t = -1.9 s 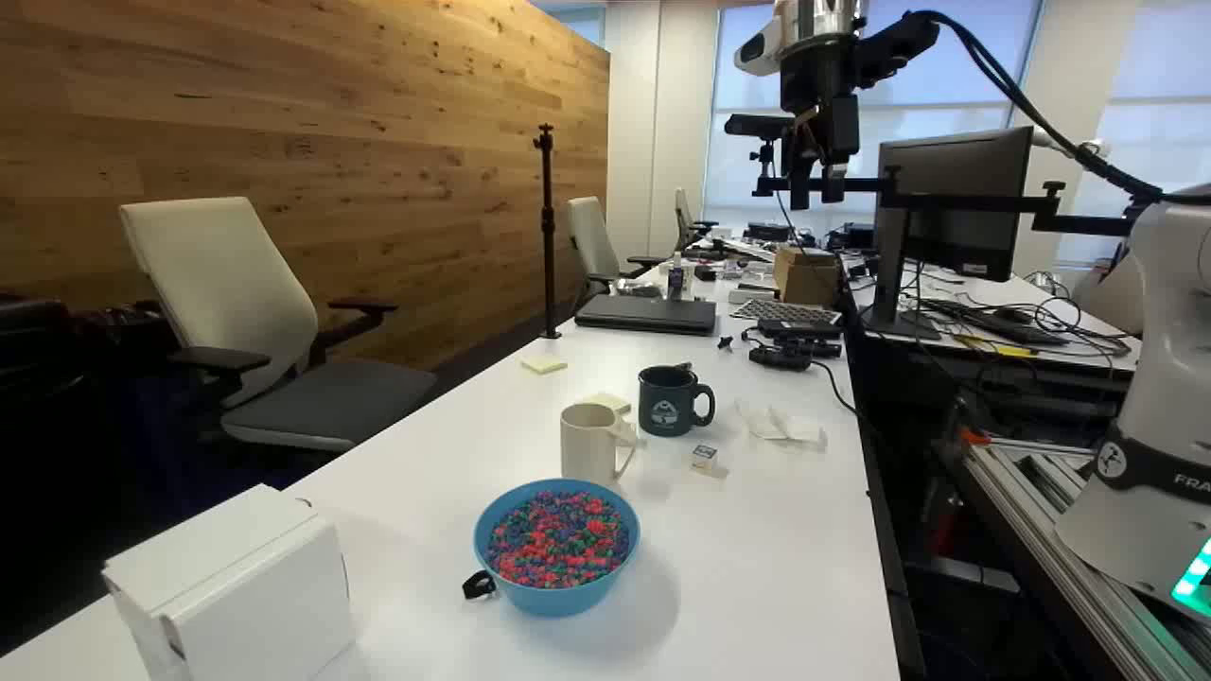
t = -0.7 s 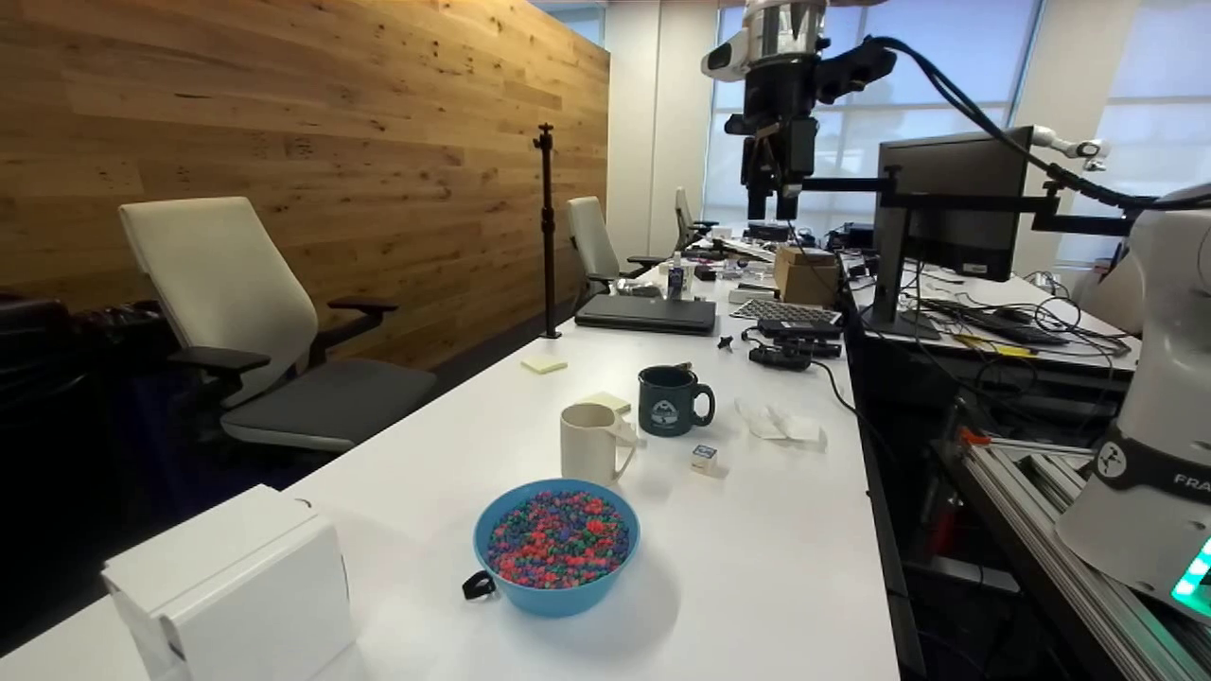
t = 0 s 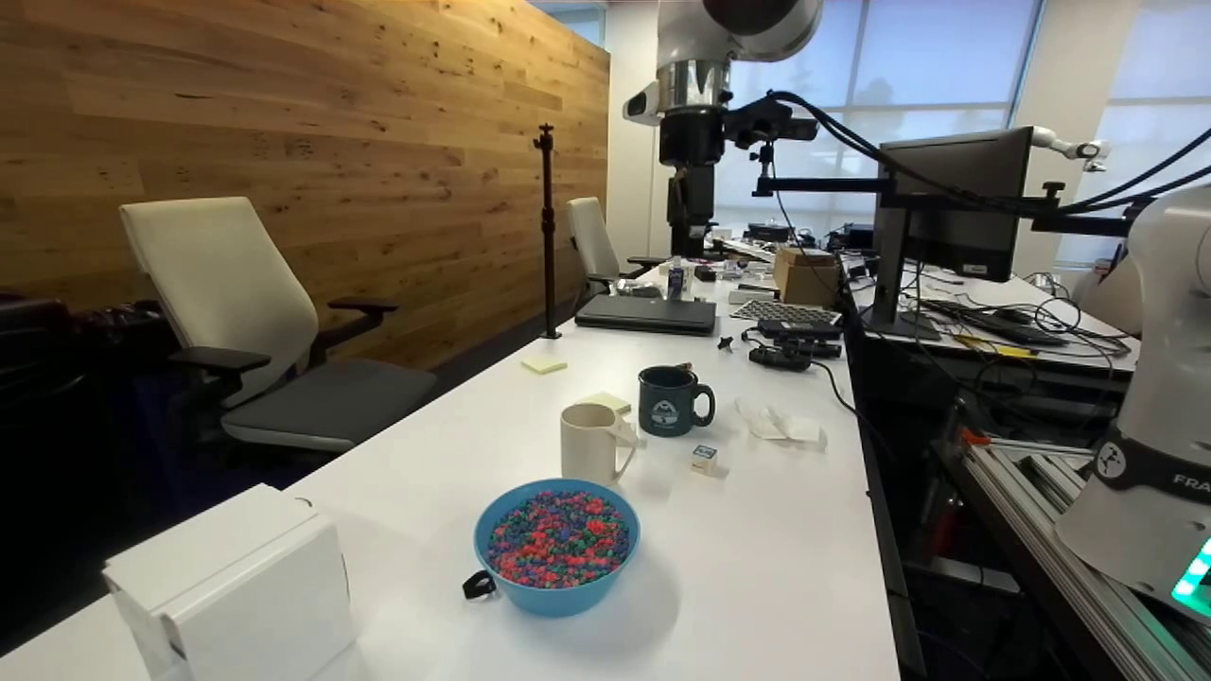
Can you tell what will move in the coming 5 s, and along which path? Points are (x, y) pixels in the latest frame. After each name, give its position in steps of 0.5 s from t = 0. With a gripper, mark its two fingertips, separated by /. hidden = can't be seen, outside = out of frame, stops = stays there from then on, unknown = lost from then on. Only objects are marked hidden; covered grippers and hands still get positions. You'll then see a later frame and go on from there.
gripper: (680, 255)/(693, 258) (665, 264)/(676, 272) (639, 307)/(643, 326) (629, 331)/(629, 352) (622, 330)/(622, 351) (602, 340)/(601, 363) (578, 358)/(577, 382) (573, 368)/(572, 392) (574, 371)/(575, 395) (576, 383)/(580, 407) (579, 391)/(583, 416)

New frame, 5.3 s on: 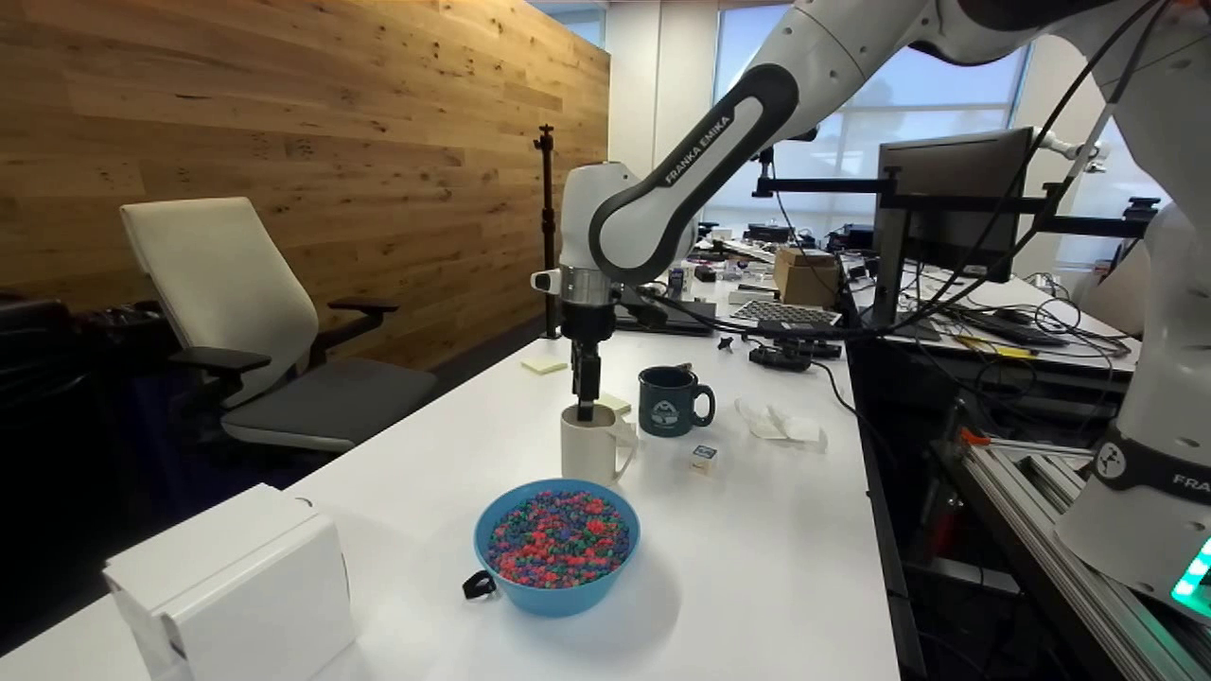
cream mug: (592, 445) (592, 444) (588, 441) (588, 439) (570, 432) (551, 412) (550, 404) (548, 396) (547, 391) (546, 391) (530, 380)
gripper: (580, 394)/(585, 419) (581, 402)/(584, 420) (582, 411)/(583, 416) (582, 412)/(582, 414) (563, 404)/(564, 405) (542, 379)/(543, 381) (545, 367)/(546, 370) (540, 342)/(541, 344) (539, 358)/(540, 361) (540, 358)/(541, 361) (526, 346)/(527, 349)

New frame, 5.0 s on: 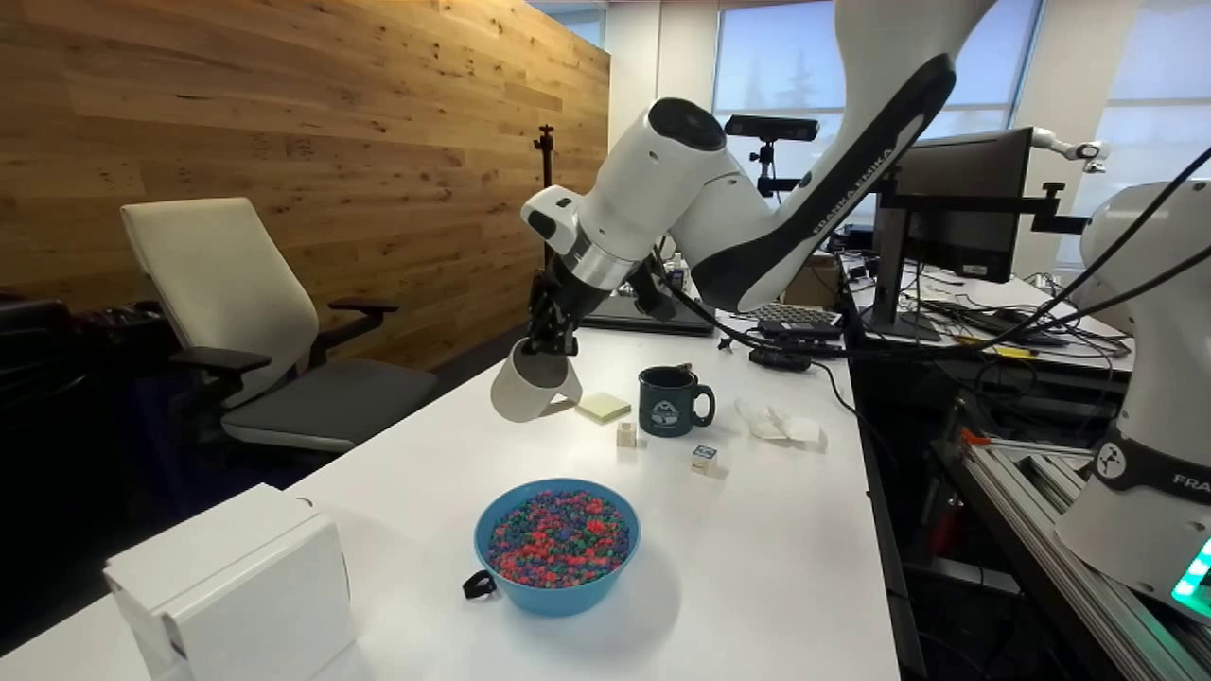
cream mug: (530, 380) (529, 389) (528, 399) (526, 407) (522, 413) (517, 420) (511, 424) (505, 424) (504, 429) (503, 443) (495, 455)
gripper: (526, 346)/(527, 349) (514, 350)/(515, 353) (519, 358)/(519, 361) (527, 372)/(528, 376) (528, 380)/(529, 384) (522, 389)/(523, 393) (514, 387)/(515, 391) (510, 389)/(510, 394) (509, 390)/(509, 395) (509, 413)/(510, 417) (501, 418)/(501, 423)

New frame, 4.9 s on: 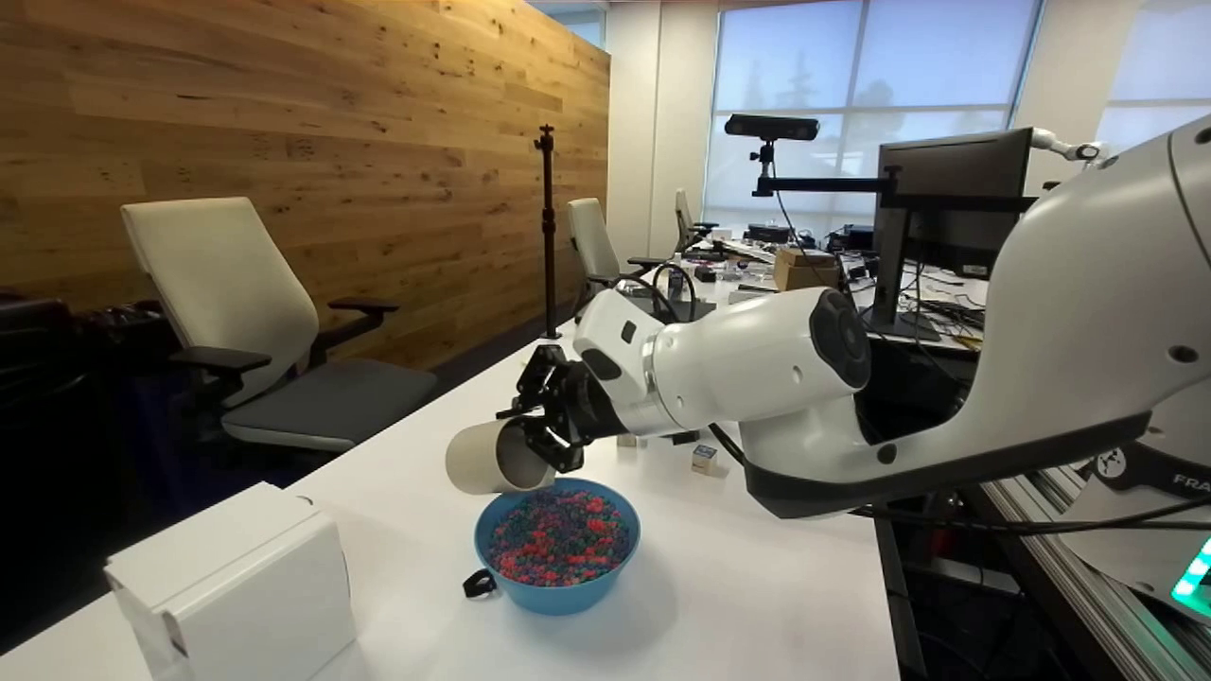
cream mug: (498, 458) (480, 440) (479, 428) (479, 416) (479, 405) (487, 394) (496, 384) (500, 371) (497, 359) (506, 366) (508, 372)
gripper: (503, 419)/(503, 424) (491, 403)/(492, 407) (491, 395)/(491, 399) (491, 387)/(491, 392) (498, 368)/(498, 373) (516, 357)/(515, 362) (520, 342)/(520, 347) (521, 342)/(520, 347) (521, 325)/(520, 330) (533, 335)/(532, 339) (535, 342)/(534, 346)

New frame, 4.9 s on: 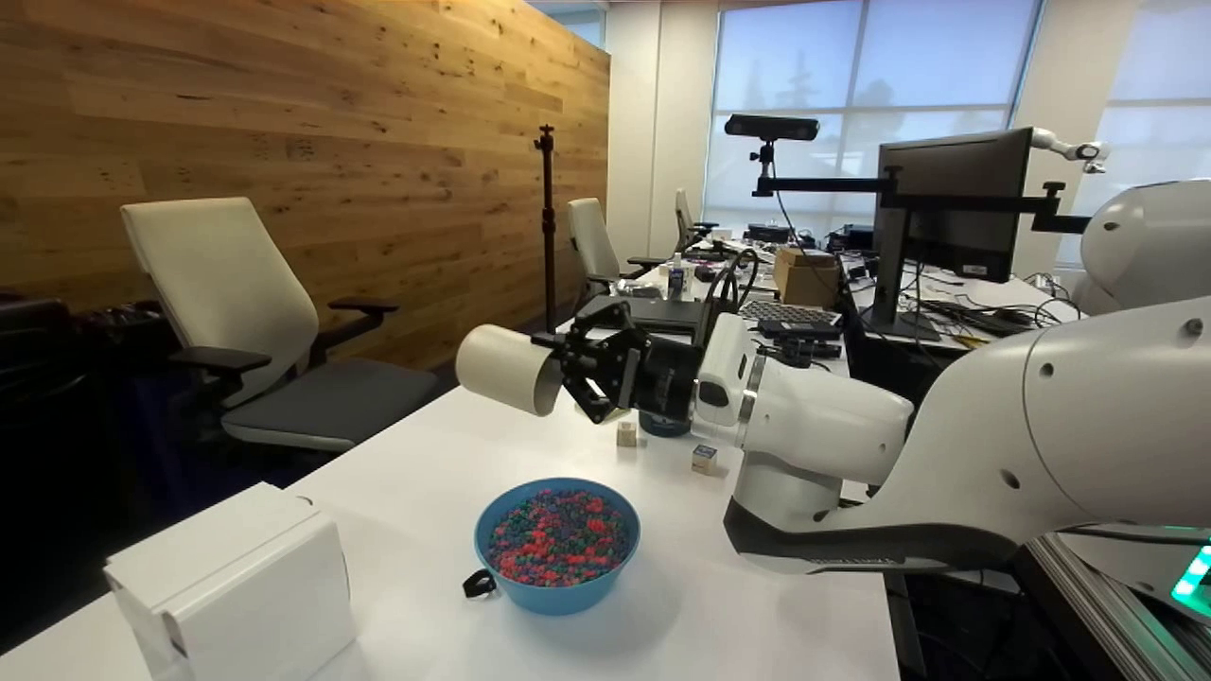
cream mug: (509, 371) (503, 375) (493, 370) (476, 357) (462, 344) (468, 343) (471, 359) (473, 364) (473, 376) (470, 399) (451, 395)
gripper: (535, 341)/(535, 346) (530, 350)/(529, 354) (519, 343)/(519, 347) (501, 329)/(501, 334) (495, 319)/(494, 324) (498, 317)/(497, 321) (501, 335)/(500, 339) (500, 338)/(500, 343) (499, 353)/(499, 357) (496, 378)/(496, 382) (476, 370)/(476, 374)

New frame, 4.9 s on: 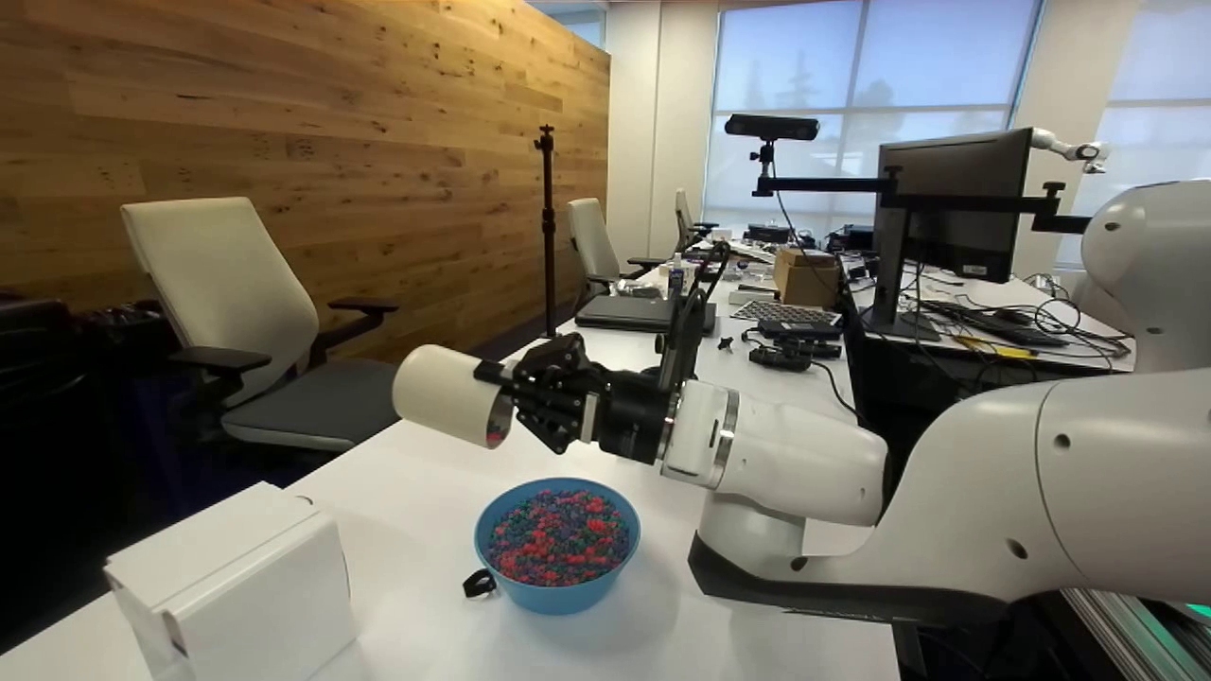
cream mug: (452, 395) (443, 391) (443, 386) (436, 389) (439, 400) (446, 409) (444, 392) (442, 374) (440, 365) stops
gripper: (480, 373)/(480, 377) (471, 367)/(471, 371) (470, 362)/(470, 366) (460, 367)/(461, 371) (465, 379)/(465, 383) (469, 388)/(470, 392) (468, 372)/(469, 376) (468, 351)/(468, 355) (465, 344)/(465, 347) stops

